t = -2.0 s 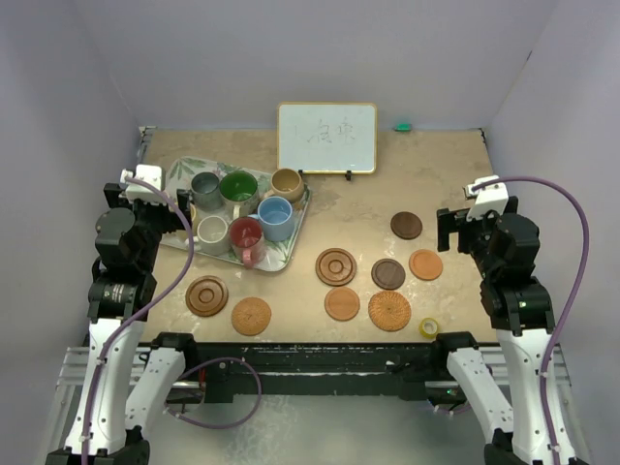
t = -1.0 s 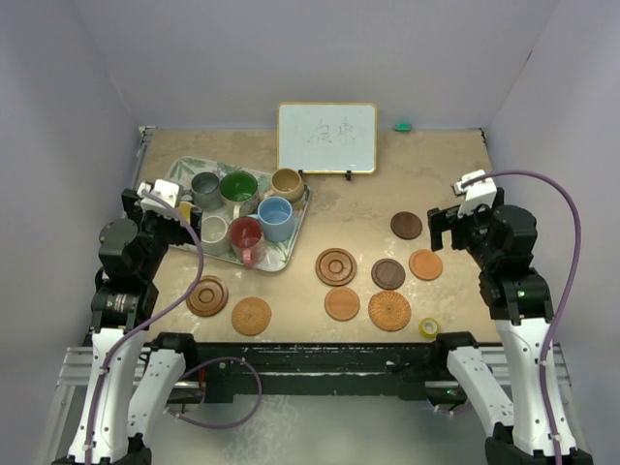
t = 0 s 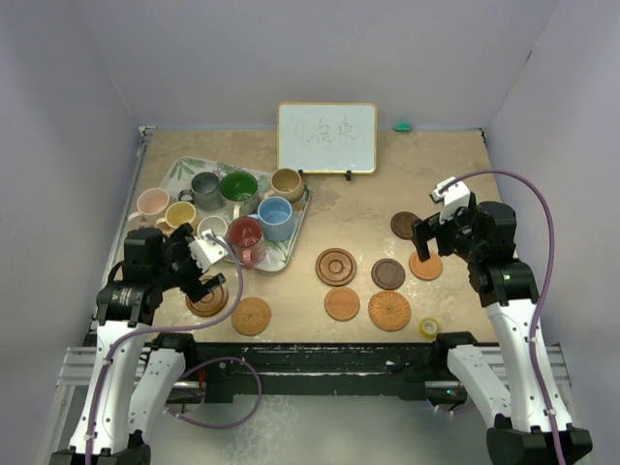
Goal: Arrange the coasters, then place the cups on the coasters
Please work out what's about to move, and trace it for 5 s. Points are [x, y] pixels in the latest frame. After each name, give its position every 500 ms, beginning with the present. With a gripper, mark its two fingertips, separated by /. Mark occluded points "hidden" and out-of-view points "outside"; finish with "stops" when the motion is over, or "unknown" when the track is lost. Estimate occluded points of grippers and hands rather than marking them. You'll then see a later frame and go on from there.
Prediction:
brown ringed wooden coaster: [335, 266] [335, 266] [335, 266] [335, 266] [336, 265] [338, 263] [348, 241] [360, 215] stops
robot's left gripper: [195, 245]/[216, 278] [204, 259]/[216, 295] [206, 264]/[218, 298] [206, 253]/[223, 285] [207, 247]/[227, 278] [208, 248]/[227, 278] [205, 248]/[225, 277] [202, 252]/[221, 282] [199, 261]/[211, 291] [201, 265]/[207, 295] [213, 265]/[212, 296]
robot's right gripper: [412, 235]/[447, 217] [408, 239]/[440, 218] [386, 248]/[410, 222] [342, 252]/[360, 226] [334, 264]/[346, 241] [339, 261]/[348, 243] [355, 230]/[364, 217] [365, 210]/[375, 197] [373, 195]/[389, 177] [383, 225]/[400, 206] [384, 238]/[401, 219]

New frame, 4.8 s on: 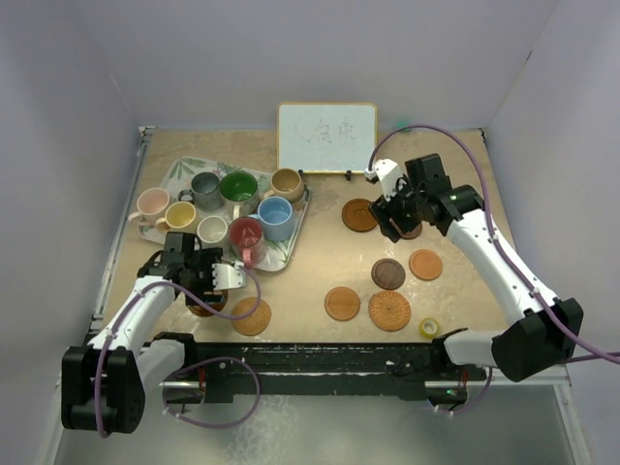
brown ringed wooden coaster: [206, 295] [217, 302] [227, 308] [251, 309] [301, 289] [323, 273] [327, 268] stops
woven rattan coaster: [251, 316] [260, 318] [268, 321] [289, 324] [310, 327] stops
robot's left gripper: [206, 264]/[208, 295] [227, 274]/[221, 303] [246, 281]/[234, 308] [273, 282]/[260, 307] [318, 261]/[309, 284] [337, 236]/[334, 263] [318, 201]/[325, 234] [273, 171]/[294, 203] [216, 157]/[249, 180] [182, 160]/[222, 178] [179, 168]/[218, 185]
robot's right gripper: [383, 231]/[401, 213] [387, 245]/[404, 226] [392, 243]/[410, 224] [392, 243]/[410, 225] [394, 240]/[413, 222] [394, 238]/[415, 222] [395, 234]/[420, 216] [386, 230]/[411, 206] [350, 244]/[368, 215] [334, 254]/[349, 227] [330, 266]/[342, 239]

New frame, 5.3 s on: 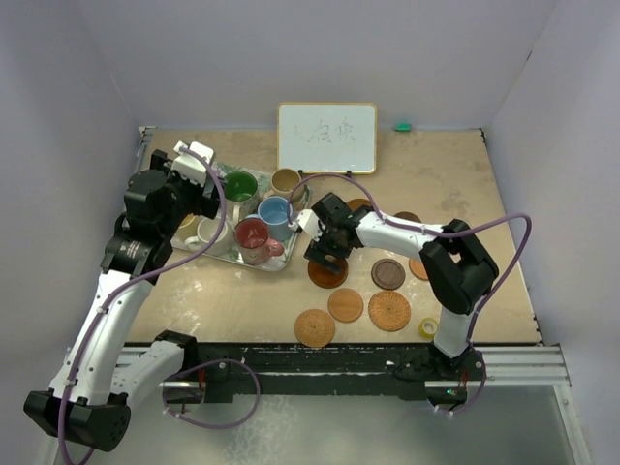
brown ringed wooden coaster: [327, 269] [346, 265] [380, 247] [395, 227] [394, 212] stops
dark walnut coaster: [387, 274] [387, 274] [399, 278] stops
dark walnut coaster: [406, 225] [406, 225] [408, 223] [423, 211] [427, 207] [427, 207] [427, 207] hidden hidden hidden hidden
robot's right gripper: [332, 268]/[344, 241] [349, 263]/[361, 235] [386, 245]/[402, 220] [400, 221]/[419, 200] [398, 208]/[418, 188] [396, 206]/[416, 187] [383, 201]/[404, 180] [362, 228]/[379, 205] [363, 230]/[378, 207] [363, 232]/[378, 208] [360, 224]/[374, 200]

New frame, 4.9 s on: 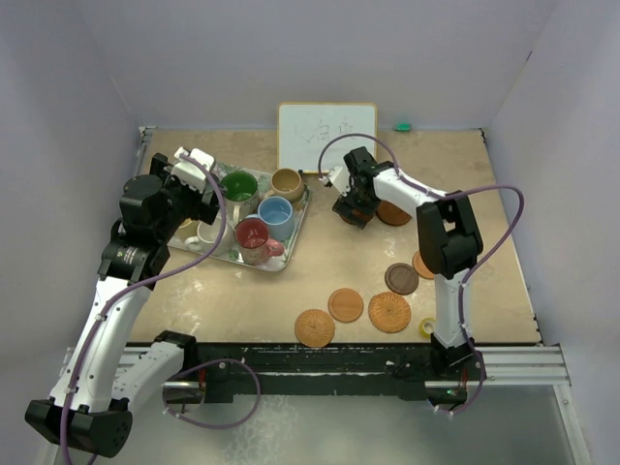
woven rattan coaster: [389, 312] [389, 312] [389, 312] [389, 312] [389, 312] [389, 312] [389, 312] [389, 312] [389, 312] [388, 309] [373, 281]
dark walnut coaster: [401, 279] [401, 279] [401, 279] [401, 279] [401, 279] [401, 279] [401, 279] [401, 279] [401, 279] [401, 277] [400, 262]
robot's right gripper: [361, 225]/[375, 202] [361, 229]/[374, 205] [376, 226]/[391, 202] [384, 226]/[399, 203] [388, 218]/[404, 195] [387, 213]/[404, 189] [392, 259]/[407, 232] [387, 304]/[393, 274] [384, 302]/[387, 271] [383, 300]/[387, 270] [369, 272]/[375, 243]

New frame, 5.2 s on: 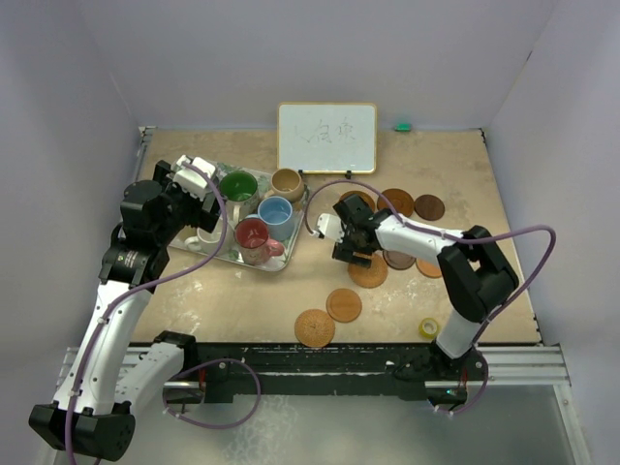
woven rattan coaster: [367, 269] [361, 252] [361, 247] stops
robot's left gripper: [183, 179]/[219, 200] [183, 179]/[219, 200] [183, 179]/[220, 200] [182, 179]/[219, 200] [182, 179]/[219, 200] [172, 179]/[211, 196] [161, 166]/[203, 181] [148, 174]/[191, 184] [150, 175]/[192, 184] [154, 176]/[195, 186] [154, 179]/[195, 188]
robot's right gripper: [363, 258]/[370, 229] [358, 240]/[366, 213] [359, 234]/[367, 207] [356, 229]/[365, 202] [351, 224]/[364, 196] [346, 250]/[358, 219] [324, 287]/[326, 250] [311, 315]/[305, 278] [309, 325]/[301, 292] [310, 326]/[302, 294] [310, 308]/[306, 277]

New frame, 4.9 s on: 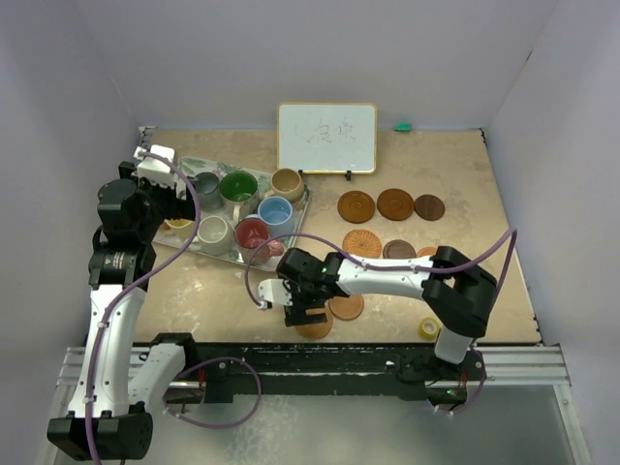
woven rattan coaster: [313, 321] [313, 303] [313, 303] [314, 302] [315, 298] [318, 294] [328, 282] [345, 278] [369, 278] [387, 271] [396, 264]
light wooden coaster: [346, 303] [350, 300] [350, 300] [350, 300] [352, 300] [354, 301] [358, 302] [366, 308] [370, 312] stops
robot's right gripper: [310, 317]/[304, 285] [312, 288]/[312, 258] [318, 282]/[320, 252] [309, 292]/[309, 261] [312, 297]/[311, 267] [317, 284]/[320, 255] [325, 273]/[331, 245] [347, 271]/[354, 243] [372, 271]/[381, 243] [390, 264]/[401, 238] [402, 252]/[415, 227]

